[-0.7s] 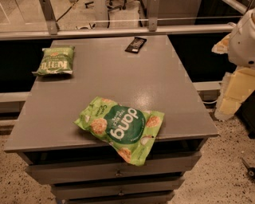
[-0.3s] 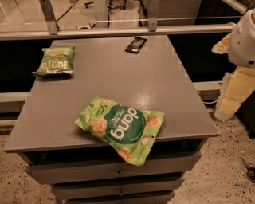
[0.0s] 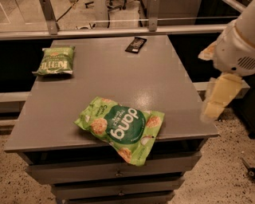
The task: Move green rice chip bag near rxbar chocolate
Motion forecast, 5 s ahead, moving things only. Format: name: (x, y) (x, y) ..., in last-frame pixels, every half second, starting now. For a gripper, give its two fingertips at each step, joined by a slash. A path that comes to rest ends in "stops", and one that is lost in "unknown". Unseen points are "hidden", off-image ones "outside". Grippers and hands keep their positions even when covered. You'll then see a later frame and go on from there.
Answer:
green dang rice chip bag: (122, 128) (122, 128) (122, 128) (122, 127) (121, 126) (130, 115) (139, 105) (145, 98) (150, 93) (160, 81) (176, 63)
robot gripper with yellow fingers: (206, 120)/(200, 57) (168, 132)/(167, 78) (142, 139)/(145, 93) (125, 141)/(131, 104) (115, 136)/(120, 112) (124, 122)/(129, 103) (134, 108)/(138, 95) (140, 99)/(143, 90) (145, 93)/(148, 85) (155, 81)/(158, 74) (171, 63)/(173, 57)

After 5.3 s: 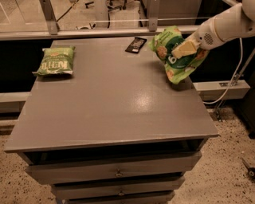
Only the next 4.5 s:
green dang rice chip bag: (178, 54) (176, 51) (173, 49) (169, 48) (166, 48) (165, 52) stops
robot gripper with yellow fingers: (173, 54)/(175, 49) (171, 50)/(172, 45) (168, 48)/(169, 43) (164, 48)/(166, 43) (161, 48)/(163, 43) (156, 54)/(160, 41) (153, 55)/(158, 39) (156, 51)/(160, 35) (167, 43)/(171, 29) (189, 34)/(193, 22)

